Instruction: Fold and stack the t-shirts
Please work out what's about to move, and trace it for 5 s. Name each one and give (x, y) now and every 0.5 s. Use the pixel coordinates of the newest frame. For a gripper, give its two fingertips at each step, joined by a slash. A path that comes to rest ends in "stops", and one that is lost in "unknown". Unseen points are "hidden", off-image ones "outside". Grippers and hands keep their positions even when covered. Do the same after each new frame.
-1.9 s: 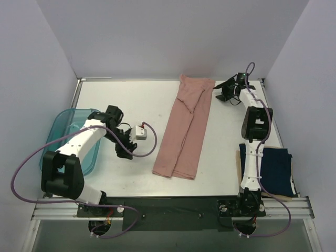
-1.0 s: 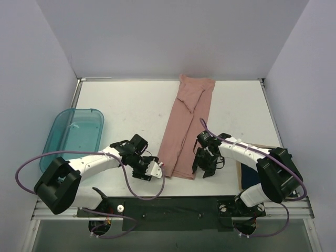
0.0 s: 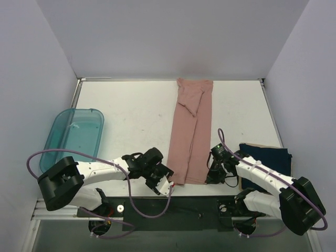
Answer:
pink printed t-shirt: (192, 133) (192, 135) (192, 132) (193, 122) (193, 119) (193, 118) (193, 118) (193, 118) (193, 118) (193, 119) (190, 125)
robot's left gripper: (169, 175)/(162, 186) (172, 179)/(172, 179) (173, 164)/(173, 164) (177, 132)/(177, 132) (177, 116)/(177, 116) (178, 113)/(178, 113) (174, 107)/(180, 114) (178, 123)/(178, 132) (175, 140)/(173, 151) (175, 142)/(175, 142) (169, 149)/(169, 149)
robot's right gripper: (206, 182)/(208, 183) (209, 183)/(210, 184) (207, 178)/(208, 178) (211, 139)/(213, 140) (208, 119)/(210, 120) (210, 120)/(211, 121) (211, 117)/(217, 122) (209, 135)/(218, 141) (207, 147)/(216, 153) (207, 148)/(208, 149) (208, 155)/(209, 156)

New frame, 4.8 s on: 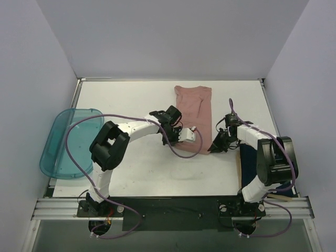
pink printed t-shirt: (193, 120) (187, 132) (182, 143) (181, 143) (184, 132) (183, 131) (175, 144) (170, 155) (169, 156) (171, 151) (173, 148)
robot's left gripper: (173, 145)/(173, 145) (163, 158)/(163, 158) (156, 152)/(156, 152) (160, 128)/(160, 128) (167, 116)/(167, 116) (168, 117)/(168, 117) (150, 153)/(150, 153) (148, 167)/(148, 167) (146, 145)/(146, 145) (153, 132)/(153, 132) (152, 127)/(157, 131)
robot's right gripper: (209, 151)/(210, 152) (205, 172)/(206, 172) (203, 155)/(205, 156) (202, 131)/(203, 132) (205, 122)/(206, 123) (205, 122)/(206, 123) (197, 156)/(198, 156) (195, 177)/(197, 177) (192, 145)/(193, 146) (192, 134)/(193, 135) (193, 132)/(200, 137)

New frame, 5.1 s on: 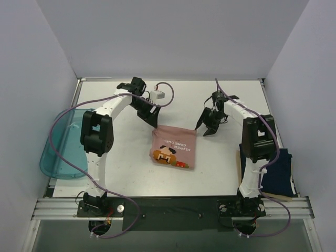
pink printed t-shirt: (174, 147) (173, 147) (172, 148) (174, 148) (175, 148) (176, 149) (176, 149) (177, 149) (204, 154) (235, 159) (253, 161)
robot's left gripper: (151, 122)/(157, 127) (160, 152)/(160, 153) (157, 160)/(157, 161) (155, 154)/(155, 154) (151, 167)/(151, 167) (148, 137)/(152, 141) (158, 148)/(158, 148) (153, 147)/(157, 148) (142, 116)/(153, 123) (142, 113)/(153, 120) (142, 112)/(153, 119)
robot's right gripper: (195, 130)/(203, 135) (186, 133)/(188, 133) (188, 136)/(189, 137) (183, 139)/(184, 139) (190, 169)/(191, 170) (193, 146)/(202, 149) (188, 148)/(192, 150) (190, 148)/(191, 149) (218, 152)/(220, 152) (246, 149)/(248, 148) (270, 153)/(272, 152)

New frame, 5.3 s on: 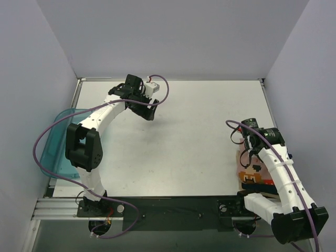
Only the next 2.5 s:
robot's left gripper: (142, 112)/(153, 119) (142, 113)/(154, 119) (143, 113)/(154, 120) (127, 114)/(140, 121) (106, 143)/(122, 143) (101, 142)/(116, 140)
robot's right gripper: (276, 159)/(278, 157) (280, 166)/(282, 164) (281, 140)/(301, 132) (217, 125)/(238, 121) (194, 142)/(210, 133) (202, 137)/(220, 131)

